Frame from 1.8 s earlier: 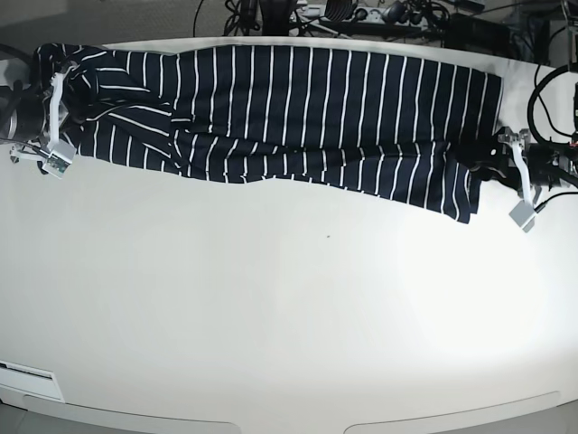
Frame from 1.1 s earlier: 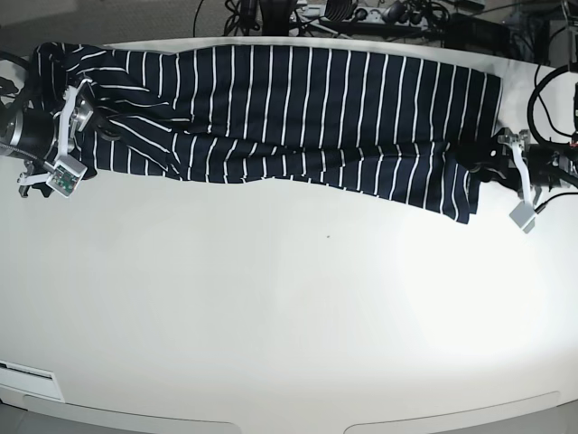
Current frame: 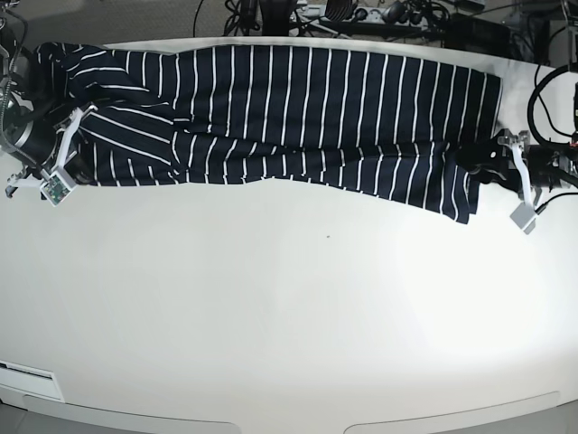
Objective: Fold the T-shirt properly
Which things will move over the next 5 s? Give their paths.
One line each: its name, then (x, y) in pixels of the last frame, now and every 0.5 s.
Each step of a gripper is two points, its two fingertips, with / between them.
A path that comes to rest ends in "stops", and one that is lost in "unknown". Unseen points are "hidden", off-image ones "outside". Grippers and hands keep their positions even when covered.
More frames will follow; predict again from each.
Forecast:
navy striped T-shirt: (270, 122) (261, 129) (251, 137) (237, 142) (217, 143) (217, 143) (217, 143) (222, 144) (231, 143) (238, 144) (241, 145)
robot's left gripper: (466, 176)/(454, 163) (466, 176)/(455, 164) (509, 215)/(509, 215) (536, 206)/(536, 206) (487, 167)/(479, 167) (448, 158)/(437, 159) (366, 166)/(359, 164) (393, 180)/(392, 180) (432, 180)/(418, 178) (510, 193)/(496, 199) (520, 158)/(506, 167)
robot's right gripper: (95, 184)/(93, 185) (63, 235)/(26, 250) (110, 166)/(109, 166) (94, 146)/(92, 146) (78, 142)/(77, 142) (90, 143)/(75, 145) (90, 143)/(76, 145) (93, 144)/(79, 147) (96, 153)/(81, 156) stops

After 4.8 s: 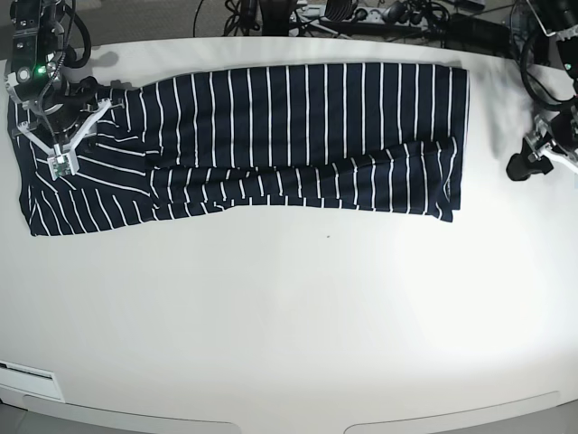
navy striped T-shirt: (241, 145) (241, 145) (241, 145) (241, 145) (241, 151) (280, 156) (273, 159) (253, 163) (212, 163) (206, 163) (205, 163)
robot's left gripper: (524, 168)/(508, 177) (485, 153)/(471, 158) (449, 148)/(436, 151) (431, 151)/(426, 152) (443, 175)/(441, 175) (486, 182)/(484, 183) (473, 184)/(471, 184) (425, 205)/(424, 204) (307, 176)/(306, 174) (246, 183)/(245, 181) (248, 190)/(238, 172)
robot's right gripper: (97, 153)/(82, 156) (97, 153)/(82, 156) (97, 152)/(82, 155) (97, 152)/(82, 155) (110, 178)/(95, 183) (95, 174)/(94, 175) (102, 166)/(100, 166) (103, 165)/(101, 165) (103, 164)/(102, 164) (103, 164)/(102, 164) (108, 163)/(99, 165)

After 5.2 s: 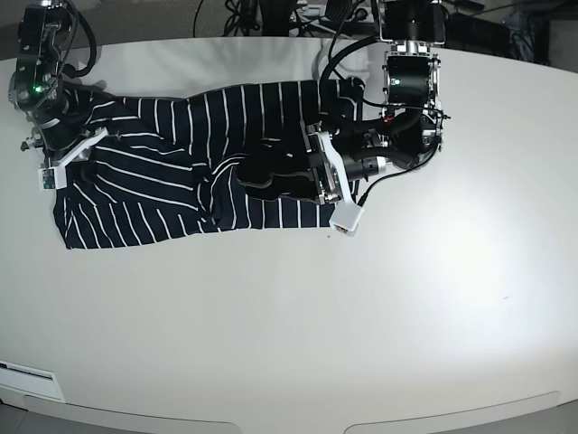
robot's left gripper: (248, 193)/(238, 176) (274, 209)/(274, 208) (324, 176)/(324, 175) (317, 161)/(302, 139) (280, 147)/(280, 146) (317, 189)/(316, 188) (300, 165)/(276, 144) (313, 183)/(286, 163) (338, 190)/(309, 174) (313, 170)/(311, 169) (263, 130)/(262, 128)

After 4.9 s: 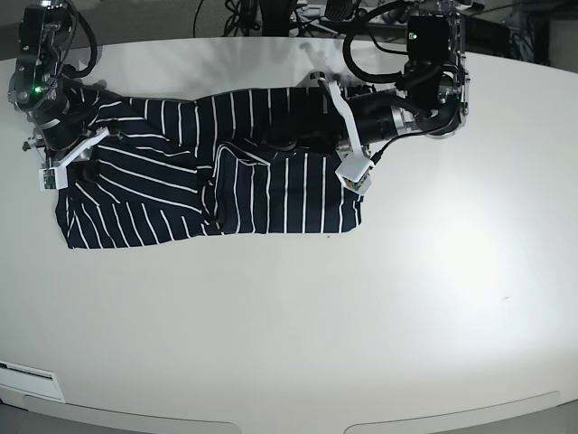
navy striped T-shirt: (209, 166) (209, 165) (219, 161) (229, 162) (236, 167) (237, 167) (238, 163) (146, 185) (161, 197) (186, 199) (207, 201)
robot's left gripper: (268, 144)/(267, 142) (265, 133)/(258, 116) (272, 151)/(272, 150) (298, 165)/(297, 165) (319, 168)/(318, 168) (318, 168)/(317, 168) (309, 159)/(308, 159) (339, 189)/(326, 180) (337, 185)/(325, 176) (335, 169)/(323, 160) (334, 168)/(323, 160)
robot's right gripper: (113, 162)/(104, 164) (113, 162)/(104, 164) (114, 163)/(105, 164) (118, 183)/(101, 187) (87, 182)/(61, 179) (128, 165)/(110, 164) (129, 176)/(127, 176) (38, 197)/(34, 197) (100, 239)/(97, 240) (159, 248)/(155, 249) (194, 248)/(191, 249)

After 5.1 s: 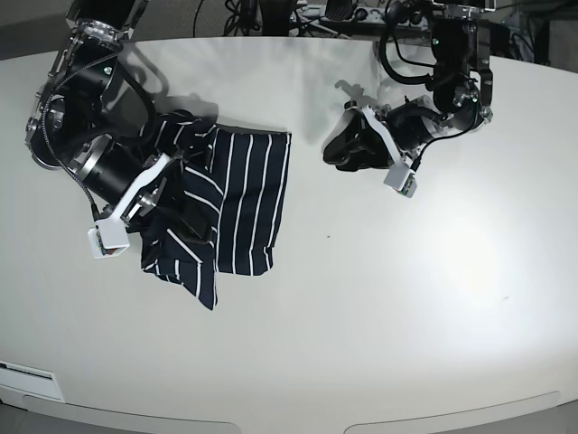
navy striped T-shirt: (212, 202) (212, 198) (223, 192) (234, 187) (239, 188) (242, 192) (245, 196) (258, 204) (264, 209) stops
robot's left gripper: (334, 168)/(323, 160) (334, 169)/(322, 160) (333, 168)/(322, 159) (294, 155)/(294, 155) (244, 90)/(244, 90) (282, 133)/(282, 132) (311, 200)/(311, 199) (330, 244)/(329, 244) (340, 253)/(340, 253) (383, 291)/(383, 290) (401, 149)/(401, 148)
robot's right gripper: (208, 240)/(205, 242) (241, 229)/(238, 232) (338, 200)/(318, 239) (217, 295)/(216, 296) (189, 294)/(188, 294) (174, 220)/(173, 221) (171, 158)/(170, 158) (197, 145)/(195, 145) (182, 154)/(181, 155) (152, 192)/(151, 192) (119, 136)/(118, 137)

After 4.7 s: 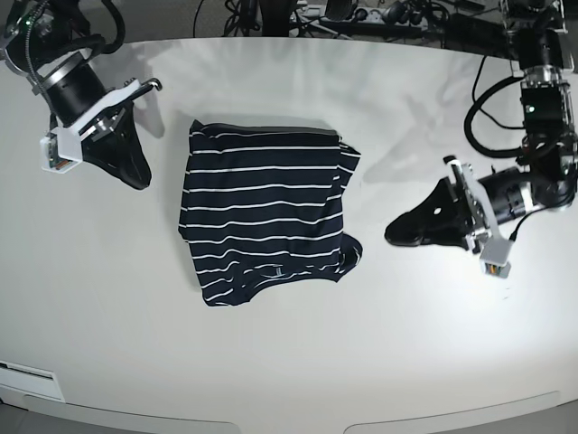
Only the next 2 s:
robot's left gripper: (389, 236)/(389, 235) (402, 90)/(401, 89) outside outside outside
robot's right gripper: (149, 184)/(148, 185) (106, 100)/(105, 101) (105, 5)/(104, 6) outside outside

